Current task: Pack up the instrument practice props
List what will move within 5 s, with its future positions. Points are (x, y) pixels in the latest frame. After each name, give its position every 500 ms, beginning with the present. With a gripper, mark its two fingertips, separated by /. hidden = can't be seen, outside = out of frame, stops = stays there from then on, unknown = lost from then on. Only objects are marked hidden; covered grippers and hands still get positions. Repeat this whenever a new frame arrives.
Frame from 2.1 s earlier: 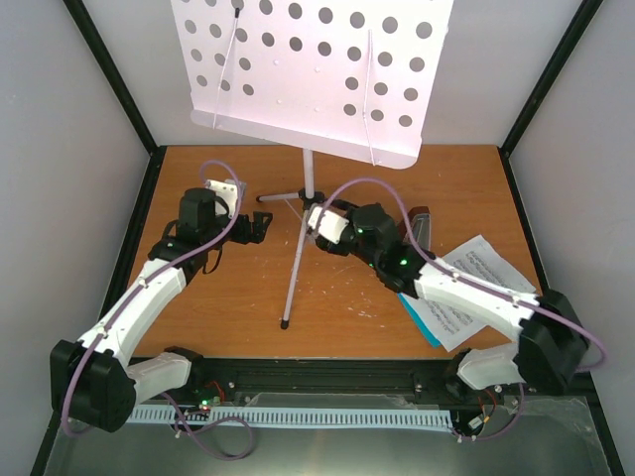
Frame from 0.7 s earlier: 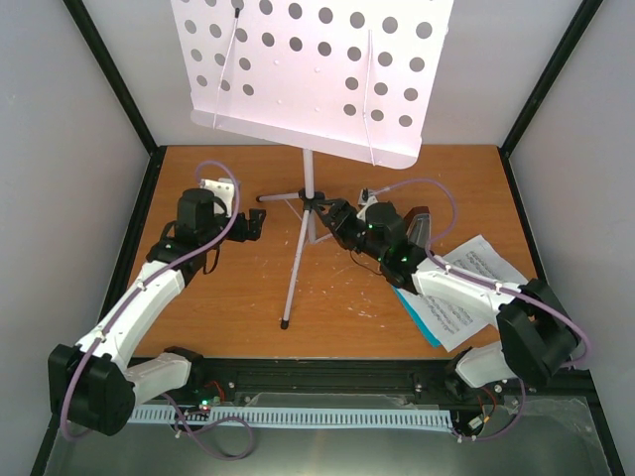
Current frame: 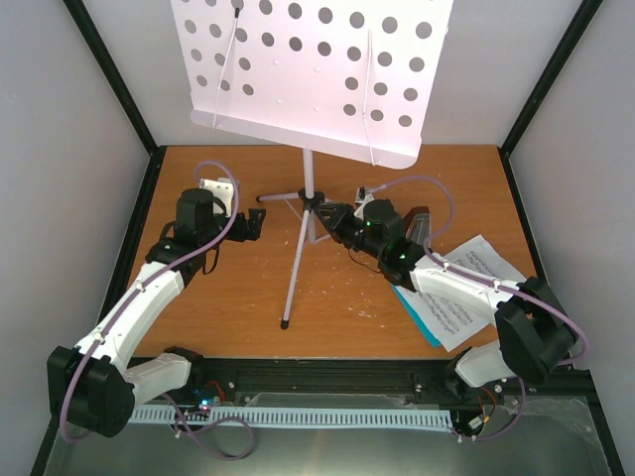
pink perforated music stand: (311, 129) (311, 129) (310, 129) (309, 129) (308, 130) (315, 132) (326, 135) stops
robot's left gripper: (229, 207)/(264, 212) (230, 207)/(264, 212) (230, 207)/(264, 212) (230, 207)/(264, 212) (230, 207)/(264, 212) (231, 207)/(265, 213) (233, 208)/(267, 213) (234, 208)/(267, 214) (226, 204)/(261, 211) (279, 220)/(297, 232) (304, 241)/(315, 248)
robot's right gripper: (315, 208)/(319, 213) (314, 199)/(322, 212) (318, 202)/(322, 210) (321, 202)/(324, 206) (318, 203)/(320, 206) (322, 207)/(324, 207) (328, 211)/(331, 209) (330, 217)/(338, 203) (363, 211)/(396, 186) (359, 177)/(371, 168) (326, 163)/(331, 150)

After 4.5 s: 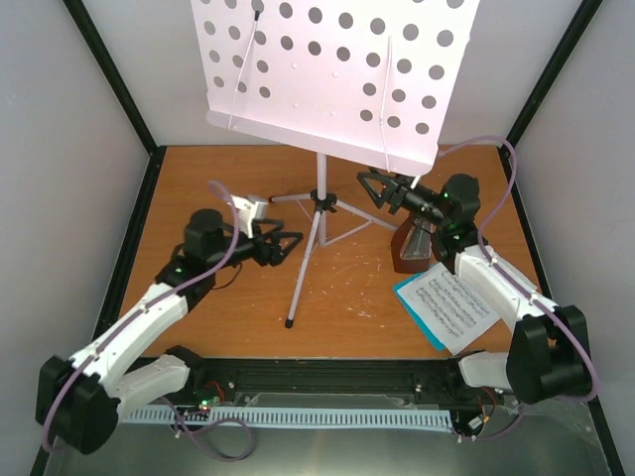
pink perforated music stand: (329, 134) (329, 134) (328, 133) (309, 139) (302, 142) (301, 143) (294, 151) (292, 179) (296, 204) (303, 219) (309, 226)
robot's left gripper: (282, 223)/(300, 234) (304, 241)/(315, 249) (312, 246)/(315, 248) (304, 244)/(306, 246) (297, 242)/(300, 246) (300, 251)/(302, 254) (297, 264)/(299, 267) (297, 281)/(299, 282) (295, 290)/(297, 289) (299, 289)/(302, 289) (303, 291)/(306, 290)
robot's right gripper: (358, 176)/(369, 167) (325, 162)/(329, 150) (310, 151)/(313, 142) (298, 160)/(300, 153) (289, 186)/(290, 179) (290, 196)/(293, 189) (278, 194)/(282, 190) (282, 212)/(287, 211) (286, 229)/(290, 230) (296, 235)/(301, 236) (301, 239)/(307, 240)

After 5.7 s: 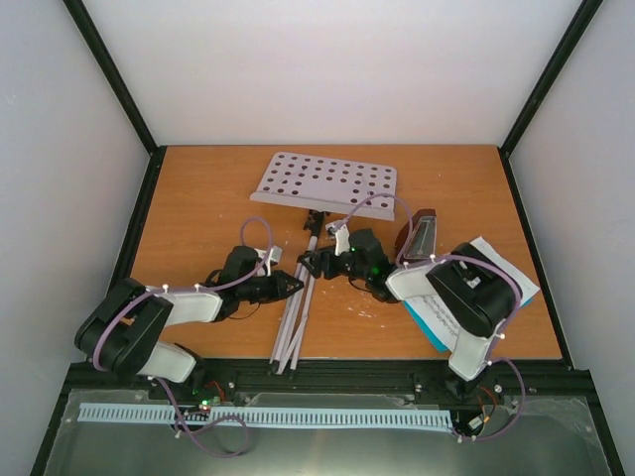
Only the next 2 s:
pink perforated music stand: (314, 230) (326, 219) (332, 215) stops
robot's left gripper: (299, 284)/(302, 283) (311, 267)/(313, 266) (318, 247)/(332, 245) (241, 185)/(264, 190) (145, 230)/(173, 214)
robot's right gripper: (298, 259)/(316, 252) (315, 252)/(336, 235) (348, 236)/(381, 218) (451, 177)/(494, 186) (486, 237)/(517, 260)

